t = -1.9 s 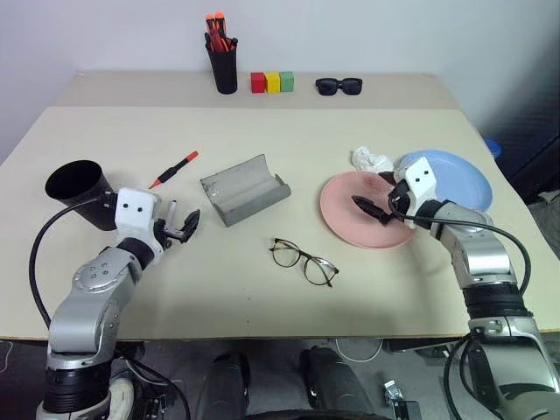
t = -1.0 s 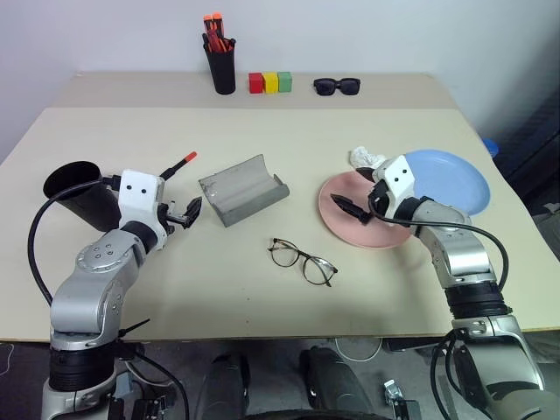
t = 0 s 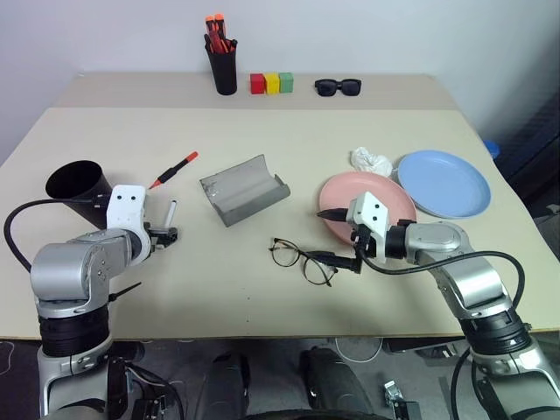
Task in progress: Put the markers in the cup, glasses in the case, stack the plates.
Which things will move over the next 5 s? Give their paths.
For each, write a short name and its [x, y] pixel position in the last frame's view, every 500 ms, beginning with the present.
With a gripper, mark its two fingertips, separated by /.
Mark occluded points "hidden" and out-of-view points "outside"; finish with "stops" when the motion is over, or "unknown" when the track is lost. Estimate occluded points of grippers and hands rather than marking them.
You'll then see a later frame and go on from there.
white marker: [169, 220] [161, 199] [52, 111] [38, 122] [66, 155] [93, 189] [99, 195] [99, 195] hidden [109, 192] [106, 192]
black and red marker: [174, 170] [174, 170] [174, 170] [174, 170] [174, 170] [174, 170] [177, 168] [181, 164] [104, 59] [20, 96] [34, 114]
left gripper: [156, 222]/[168, 224] [156, 202]/[164, 203] [54, 118]/[62, 116] [53, 118]/[66, 116] [96, 134]/[120, 133] [140, 151]/[174, 151] [160, 160]/[183, 160] [173, 163]/[184, 164] [102, 62]/[109, 61] [17, 96]/[24, 94] [34, 120]/[41, 117]
right gripper: [304, 254]/[316, 214] [293, 251]/[307, 214] [239, 223]/[260, 186] [226, 214]/[250, 178] [233, 207]/[259, 173] [240, 200]/[267, 168] [248, 203]/[276, 171] [259, 210]/[284, 177] [240, 205]/[266, 167] [199, 220]/[221, 174] [197, 220]/[220, 176]

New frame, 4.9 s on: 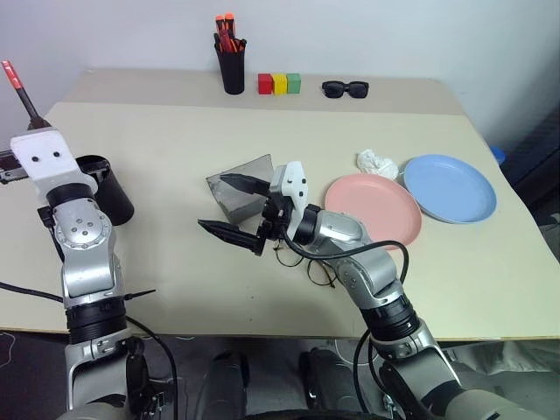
black and red marker: [32, 112] [42, 121] [50, 129] hidden hidden hidden [103, 190] stops
gray glasses case: [245, 191] [245, 191] [245, 191] [245, 191] [244, 191] [243, 190] [246, 193] [251, 204] stops
left gripper: [32, 118]/[39, 115] [42, 128]/[49, 125] [50, 136]/[57, 133] [57, 121]/[83, 118] [105, 135]/[134, 137] [180, 170]/[200, 178] [241, 205]/[252, 216] [243, 220]/[249, 233] [243, 191]/[249, 212] [246, 225]/[255, 249] [245, 245]/[256, 268]
right gripper: [197, 220]/[220, 177] [197, 219]/[221, 175] [198, 217]/[221, 174] [206, 211]/[229, 169] [238, 216]/[262, 176] [287, 230]/[310, 192] [326, 241]/[348, 204] [320, 244]/[341, 207] [306, 254]/[325, 216] [300, 264]/[320, 236] [304, 258]/[315, 244]

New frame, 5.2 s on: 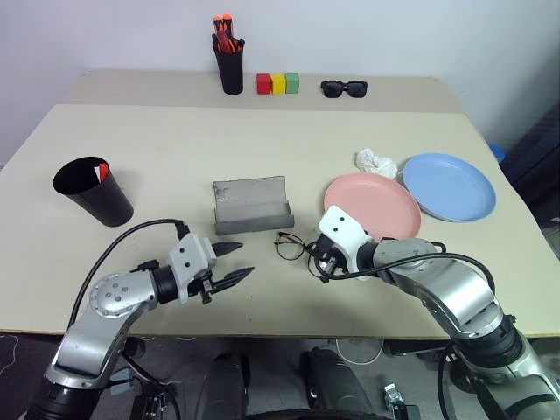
gray glasses case: [252, 207] [252, 207] [252, 207] [252, 207] [252, 207] [252, 207] [255, 215] [258, 223] stops
round thin-framed eyeglasses: [307, 255] [284, 211] [241, 199] [248, 215] [254, 213] [254, 213] [255, 220] [257, 223] hidden hidden hidden
pink plate: [369, 209] [369, 209] [369, 209] [369, 209] [369, 209] [369, 209] [369, 209] [369, 209] [370, 209] [375, 207] [375, 185]
left gripper: [243, 244]/[255, 268] [206, 233]/[221, 251] [191, 247]/[208, 262] [191, 237]/[208, 254] [204, 162]/[209, 165] [234, 167]/[237, 171] [242, 184]/[246, 187] [252, 212]/[257, 216] [253, 225]/[257, 229] stops
right gripper: [307, 251]/[312, 244] [286, 204]/[291, 198] [239, 193]/[243, 189] [248, 214]/[251, 208] [275, 232]/[284, 201] [304, 246]/[323, 223] [311, 240]/[331, 219] [315, 228]/[335, 208] [332, 231]/[350, 209] [334, 241]/[351, 221] [342, 217]/[351, 206]

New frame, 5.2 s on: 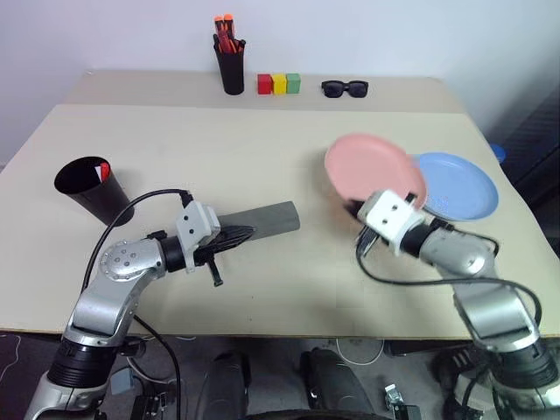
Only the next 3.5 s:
pink plate: [375, 176] [451, 166] [449, 176] stops
crumpled white tissue: hidden [377, 165] [371, 164] [376, 164] [401, 167] [426, 170] [436, 173] [439, 175]
left gripper: [253, 227]/[256, 230] [265, 225]/[269, 228] [273, 225]/[277, 228] [266, 220]/[270, 223] [264, 217]/[267, 220] [261, 214]/[264, 217] [216, 204]/[220, 206] [150, 199]/[154, 200]
right gripper: [345, 207]/[351, 200] [405, 190]/[411, 182] [384, 187]/[398, 173] [345, 176]/[373, 155] [377, 178]/[401, 161] [410, 180]/[429, 167] [391, 183]/[426, 158] [352, 186]/[378, 160]

